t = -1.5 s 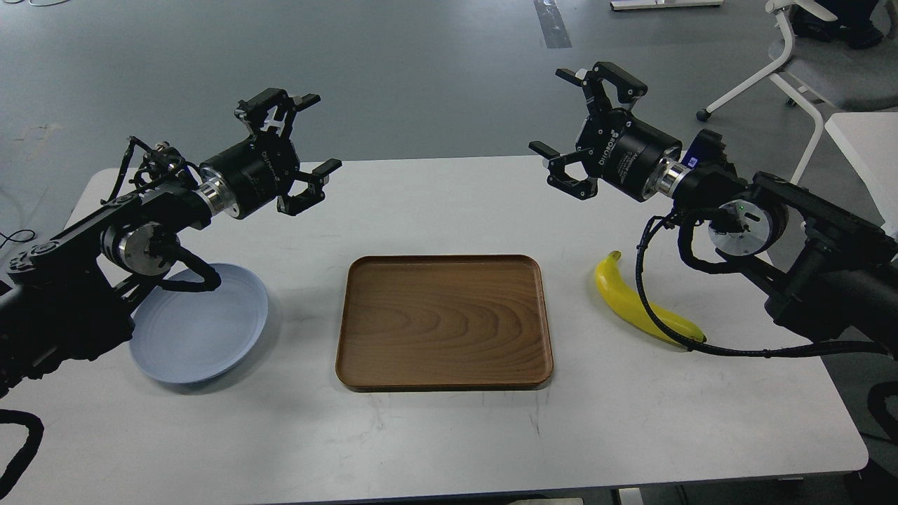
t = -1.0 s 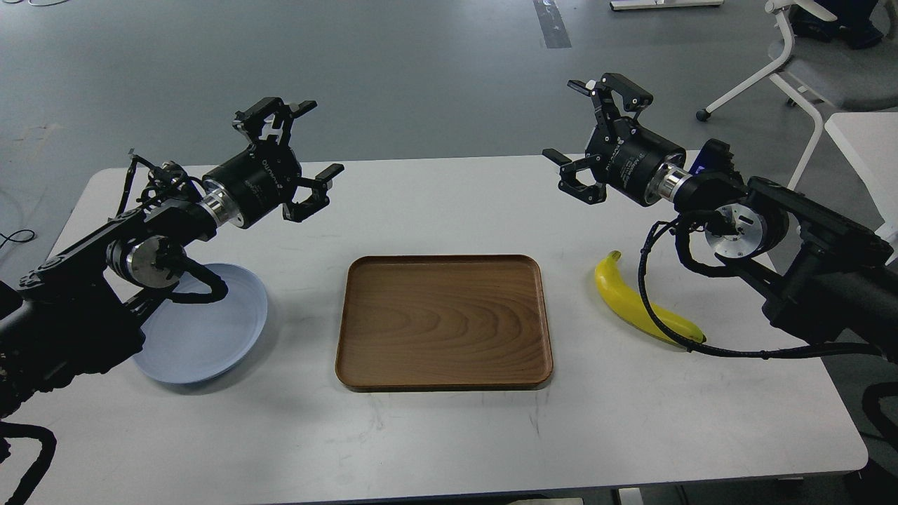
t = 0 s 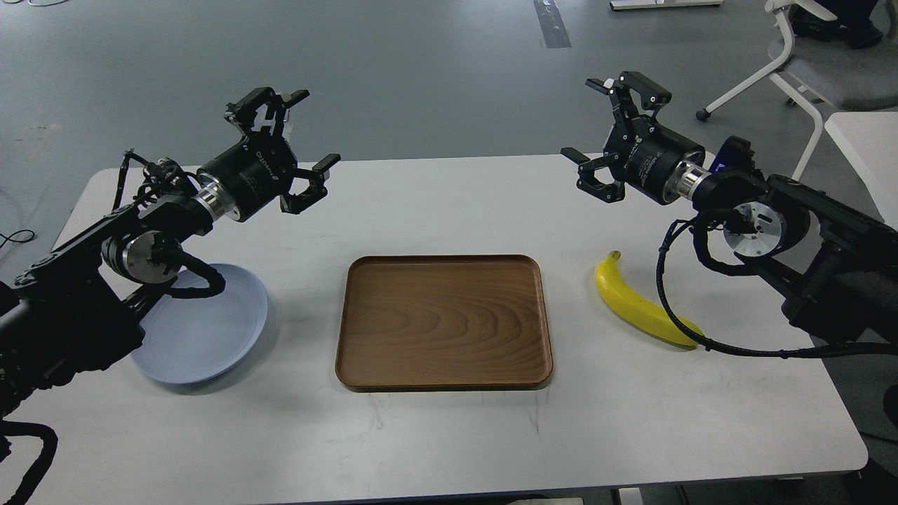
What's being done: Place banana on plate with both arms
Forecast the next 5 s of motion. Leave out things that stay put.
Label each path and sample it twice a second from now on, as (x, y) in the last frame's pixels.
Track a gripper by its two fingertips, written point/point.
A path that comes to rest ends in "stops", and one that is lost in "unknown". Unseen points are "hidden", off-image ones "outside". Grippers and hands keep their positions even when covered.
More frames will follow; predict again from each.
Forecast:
light blue plate: (199, 323) (199, 323) (199, 323) (199, 323) (199, 323) (199, 323) (198, 323) (192, 324) (198, 313) (277, 242) (368, 275)
robot's left gripper: (301, 90)/(333, 148) (300, 88)/(332, 146) (306, 79)/(320, 135) (235, 203)/(197, 206) (131, 305)/(79, 307) (134, 308)/(85, 314) (142, 309)/(101, 315) (141, 315)/(137, 315) (137, 312)/(137, 312) (219, 211)/(219, 211) (372, 230)/(372, 230)
robot's right gripper: (594, 79)/(568, 143) (596, 81)/(570, 144) (597, 83)/(573, 146) (600, 93)/(577, 155) (599, 99)/(577, 161) (605, 113)/(585, 173) (612, 116)/(593, 176) (612, 121)/(595, 180) (612, 121)/(595, 180) (681, 100)/(657, 160) (697, 114)/(673, 174)

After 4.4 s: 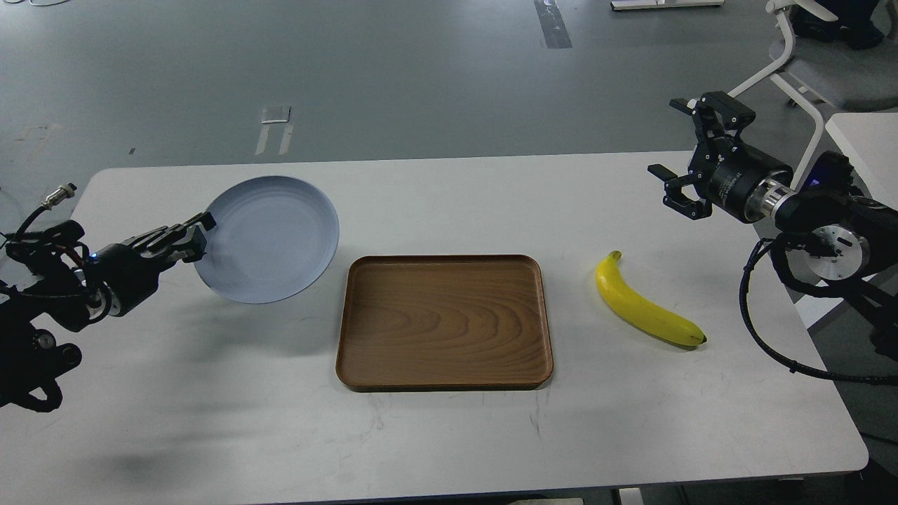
light blue plate: (267, 238) (358, 272) (443, 304) (441, 316) stops
yellow banana: (643, 307) (643, 307) (643, 307) (643, 307) (643, 307) (643, 307) (643, 307) (639, 303) (614, 289) (506, 273) (443, 291)
robot's left gripper: (202, 222)/(202, 222) (359, 222)/(359, 222) (408, 256)/(408, 256) (416, 267)/(399, 258) (415, 134)/(379, 143) (333, 27)/(343, 87) (295, 29)/(308, 89) (286, 43)/(299, 101) (293, 49)/(303, 107) (289, 50)/(299, 107) (280, 55)/(291, 112)
robot's right gripper: (677, 98)/(653, 159) (696, 113)/(672, 173) (700, 115)/(676, 175) (701, 113)/(677, 174) (694, 125)/(683, 182) (641, 247)/(680, 241) (639, 307)/(667, 286) (641, 314)/(650, 307) (627, 278)/(630, 275) (521, 254)/(523, 252) (442, 308)/(451, 290)

